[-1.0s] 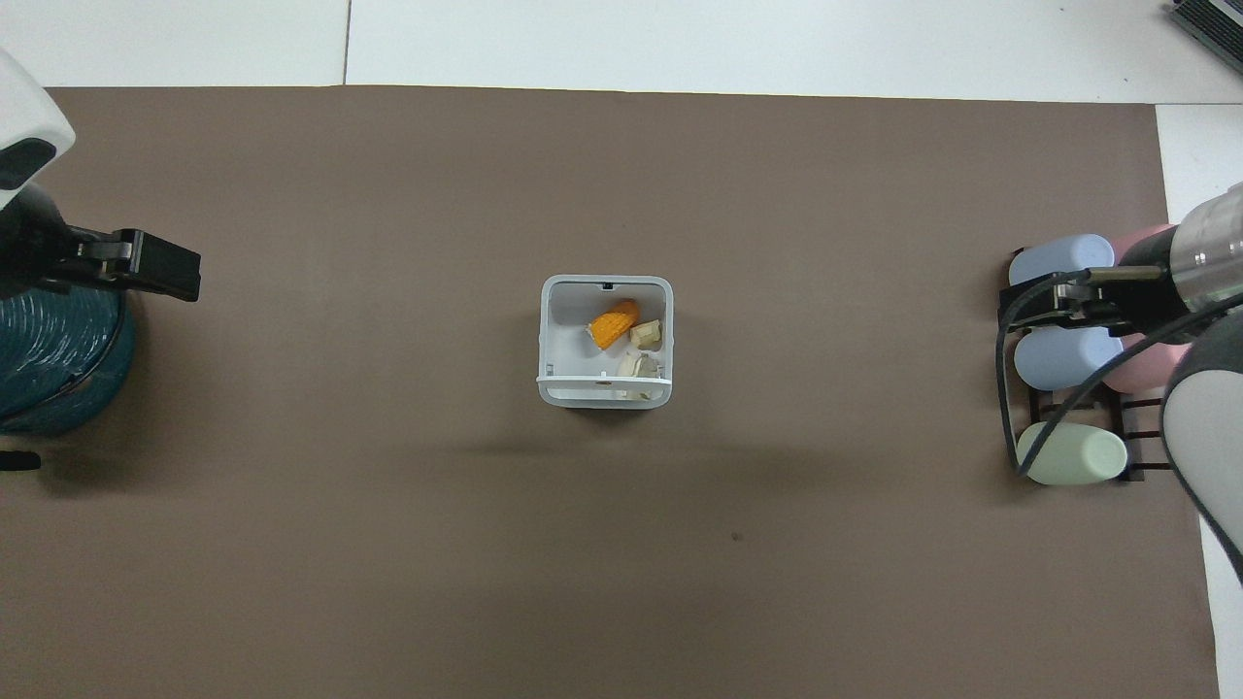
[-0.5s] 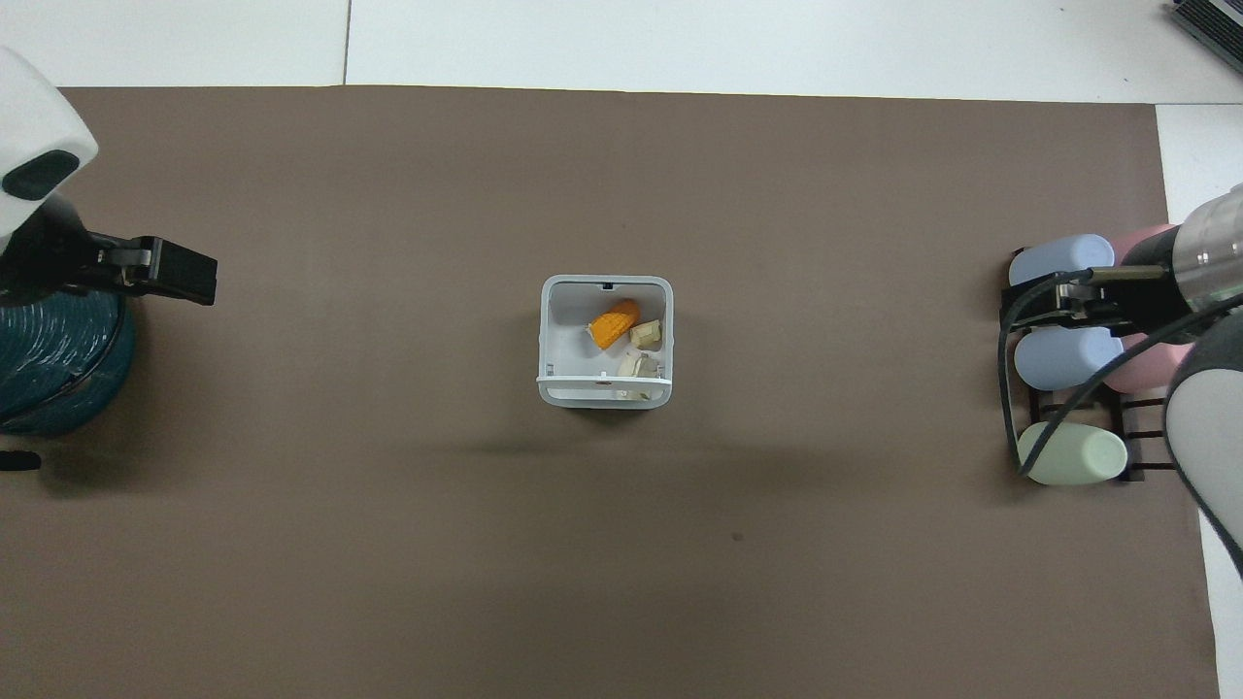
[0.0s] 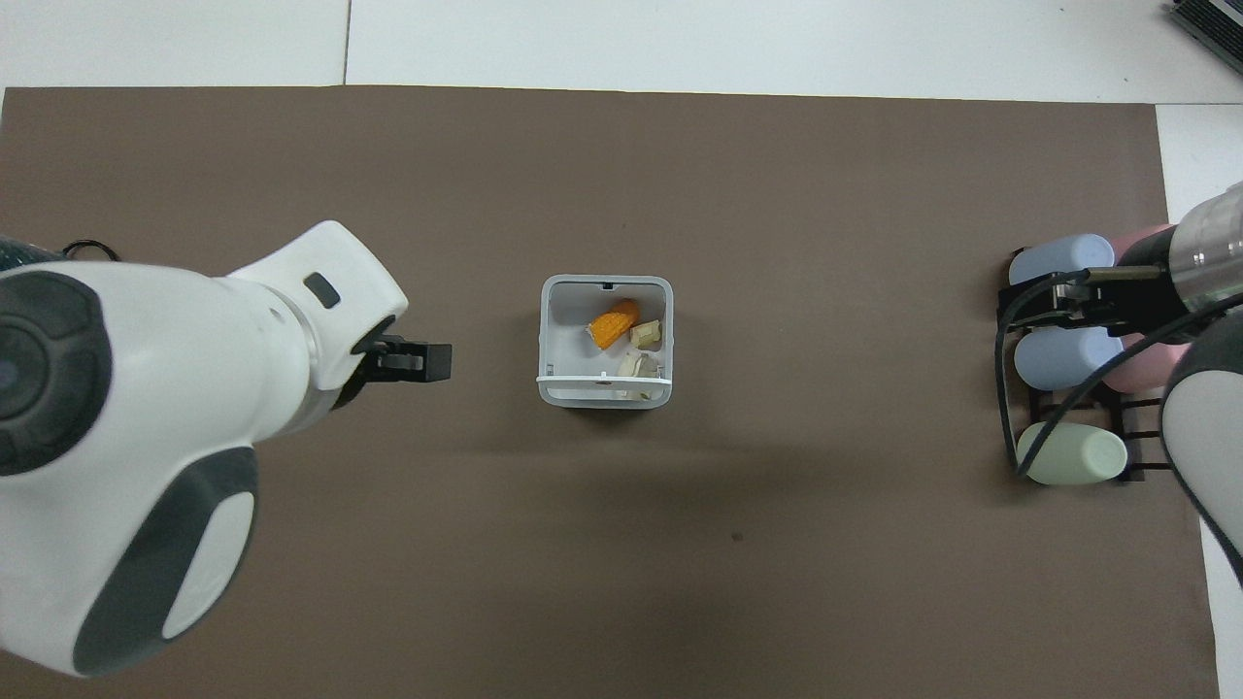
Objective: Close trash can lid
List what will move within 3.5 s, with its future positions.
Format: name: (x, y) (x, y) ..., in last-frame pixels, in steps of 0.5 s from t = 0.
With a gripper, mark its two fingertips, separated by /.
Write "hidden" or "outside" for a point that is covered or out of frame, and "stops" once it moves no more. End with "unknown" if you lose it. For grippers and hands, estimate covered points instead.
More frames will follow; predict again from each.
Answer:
white trash can lid: (606, 388) (606, 388) (606, 366) (606, 345) stops
left gripper: (451, 375)/(453, 349) (570, 442)/(570, 421) (623, 391)/(623, 375) (614, 349)/(614, 333) (623, 337)/(623, 322) (641, 309)/(641, 294) (624, 281)/(623, 264) (585, 256)/(583, 237)

